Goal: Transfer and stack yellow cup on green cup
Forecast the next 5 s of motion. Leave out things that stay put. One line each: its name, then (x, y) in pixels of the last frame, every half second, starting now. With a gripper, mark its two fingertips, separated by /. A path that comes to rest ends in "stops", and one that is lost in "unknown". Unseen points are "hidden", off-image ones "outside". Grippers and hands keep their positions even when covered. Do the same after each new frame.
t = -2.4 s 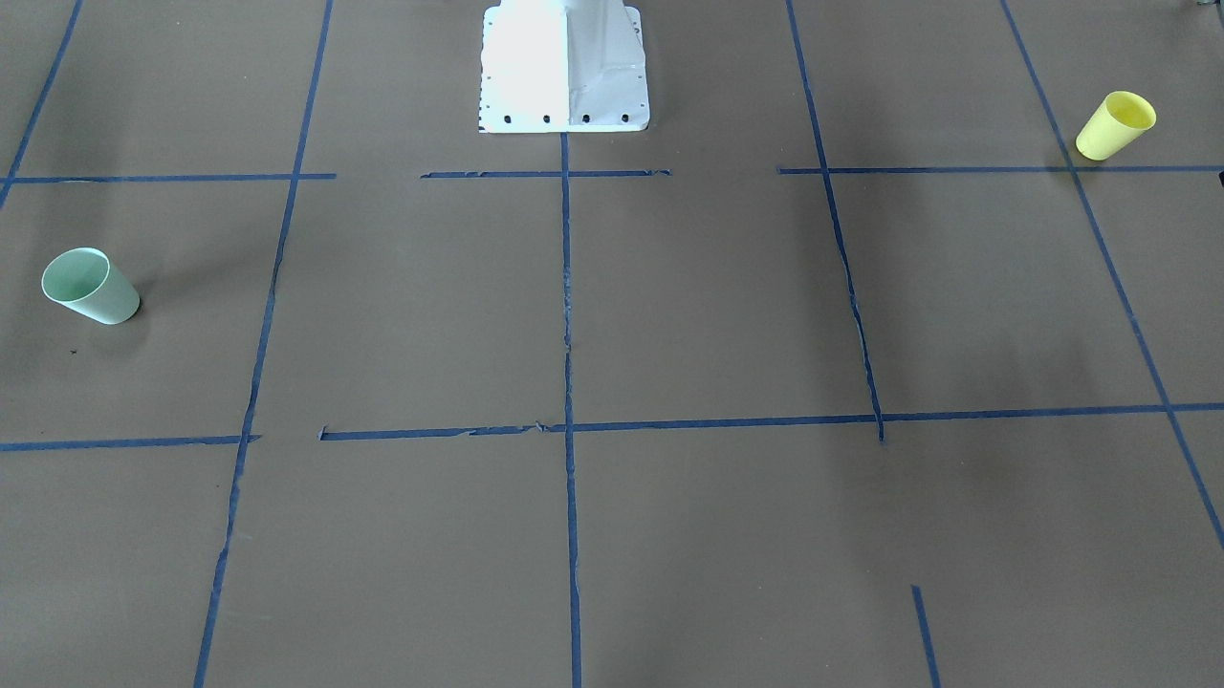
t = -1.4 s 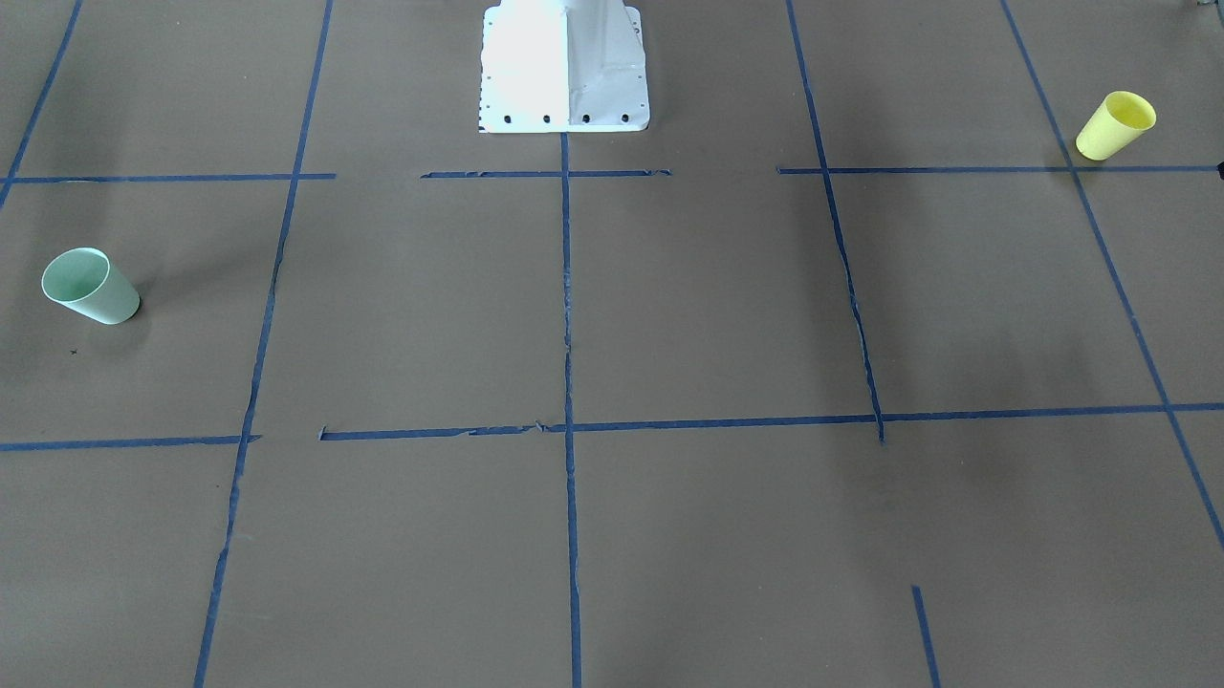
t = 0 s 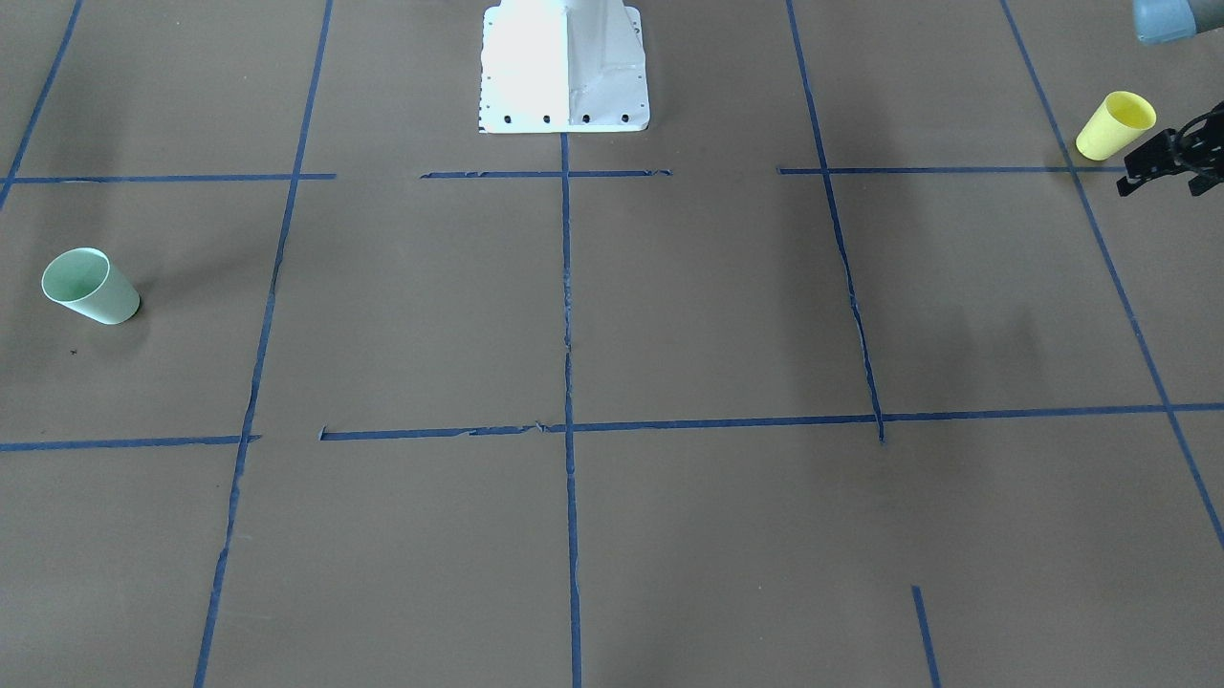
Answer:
yellow cup: (1115, 124) hidden hidden hidden (1115, 124) (1115, 124) (1115, 124) (1116, 124) (1123, 122) (1148, 113) (1165, 123)
robot's left gripper: (1186, 192)/(1120, 193) (1116, 189)/(1058, 217) (1092, 187)/(1053, 234) (1092, 168)/(1076, 224) (1082, 137)/(1090, 194) (1088, 132)/(1116, 181) (1089, 126)/(1120, 172) (1086, 111)/(1121, 152) (1094, 111)/(1130, 151) (1125, 102)/(1151, 131) (1158, 107)/(1175, 142)

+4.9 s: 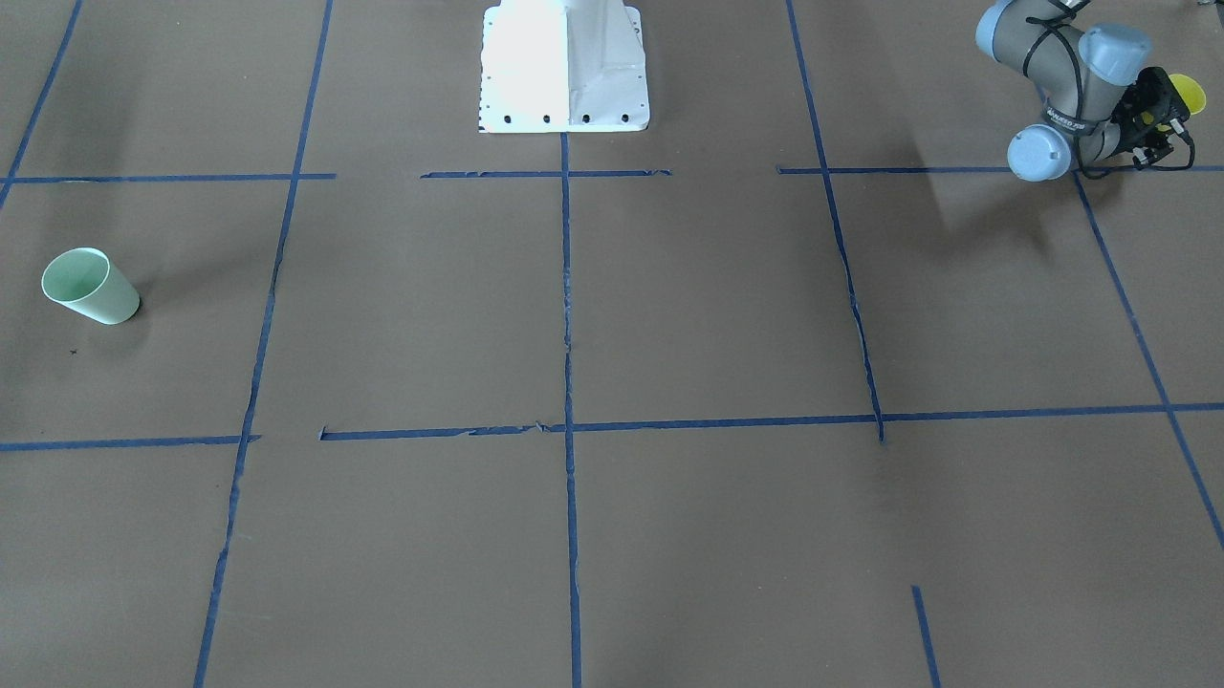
yellow cup: (1169, 105) (1152, 192) (1136, 279) (1085, 346) (953, 365) (818, 362) (701, 312) (655, 283) (621, 260) (611, 243) (600, 226)
robot's left gripper: (1151, 100)/(1171, 133) (1190, 181)/(1197, 222) (1179, 280)/(1175, 325) (1103, 360)/(1081, 403) (992, 407)/(943, 433) (832, 388)/(777, 390) (714, 342)/(665, 329) (663, 322)/(616, 301) (634, 304)/(590, 279) (620, 282)/(578, 257) (613, 271)/(573, 245)
robot's right gripper: outside outside outside outside outside (1, 167)/outside (86, 206)/(6, 239) (306, 224)/(229, 248) (470, 205)/(398, 219) (549, 187)/(478, 191) (582, 207)/(511, 206)

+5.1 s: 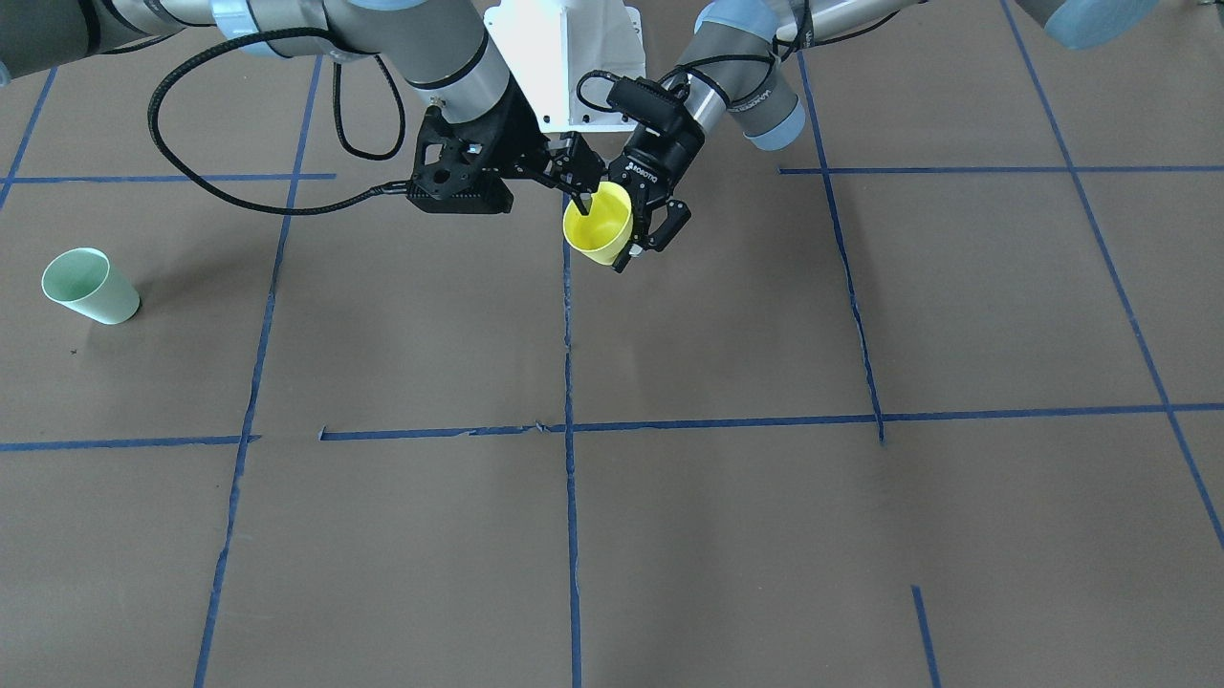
yellow cup: (599, 224) (593, 220) (590, 216) (589, 212) (590, 210) (593, 208) (570, 230) (492, 274) (376, 334) (274, 319) (182, 293)
robot's left gripper: (613, 270)/(572, 244) (607, 265)/(567, 239) (604, 262)/(562, 235) (603, 259)/(561, 232) (606, 259)/(562, 231) (616, 254)/(558, 217) (614, 253)/(556, 216) (614, 254)/(555, 217) (588, 242)/(533, 203) (609, 274)/(550, 241) (679, 333)/(614, 311)
robot's right gripper: (584, 210)/(513, 208) (590, 210)/(520, 207) (595, 203)/(529, 200) (592, 201)/(538, 200) (572, 200)/(564, 200) (572, 199)/(565, 199) (553, 216)/(549, 216) (491, 263)/(489, 263) (358, 319)/(356, 318) (256, 306)/(254, 304) (172, 270)/(170, 269)

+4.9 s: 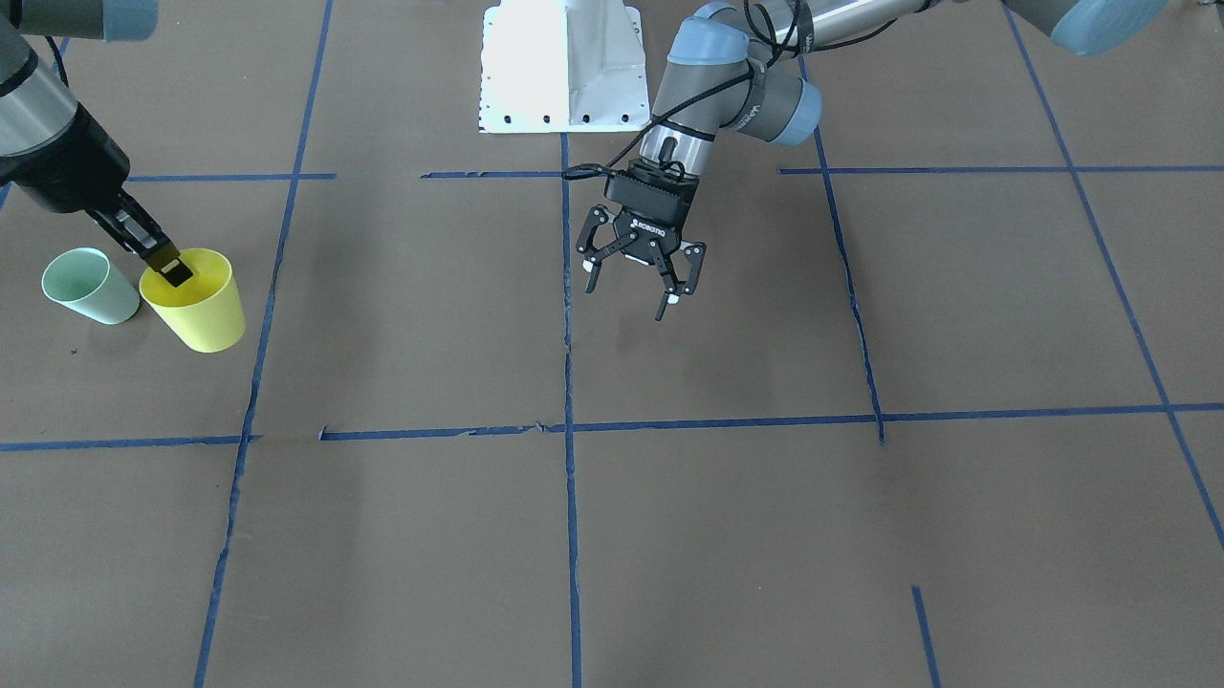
yellow cup: (195, 300) (133, 266) (86, 243) (73, 244) (61, 246) (56, 251) (72, 270) (78, 277) stops
robot's left gripper: (656, 318)/(593, 293) (761, 371)/(691, 360) (819, 370)/(748, 367) (826, 366)/(755, 363) (825, 364)/(754, 362) (825, 363)/(753, 360) (823, 363)/(752, 360) (828, 364)/(757, 361) (924, 381)/(848, 372) (1149, 359)/(1066, 338) outside/(1218, 273)
robot's right gripper: (191, 280)/(189, 278) (113, 240)/(111, 238) (74, 229)/(72, 228) (54, 233)/(52, 231) (44, 230)/(43, 229) (42, 230)/(40, 229) (42, 230)/(39, 228) (50, 236)/(11, 208) outside outside outside

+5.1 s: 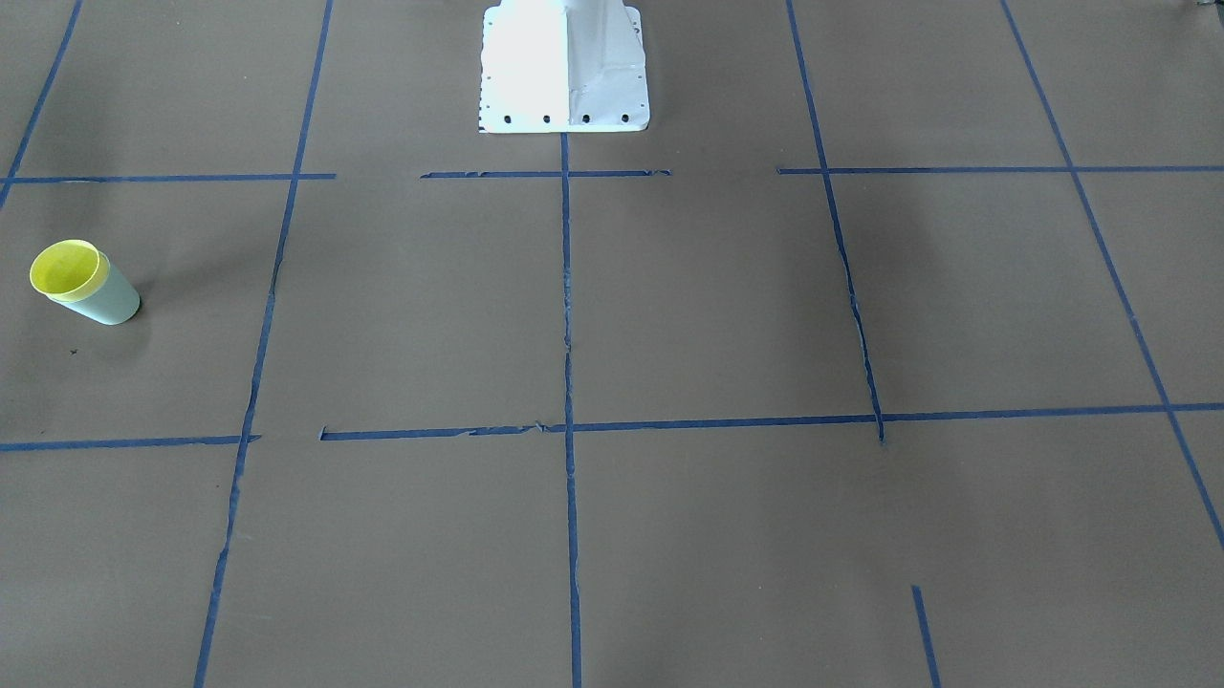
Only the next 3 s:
robot's left gripper: outside outside outside outside stops

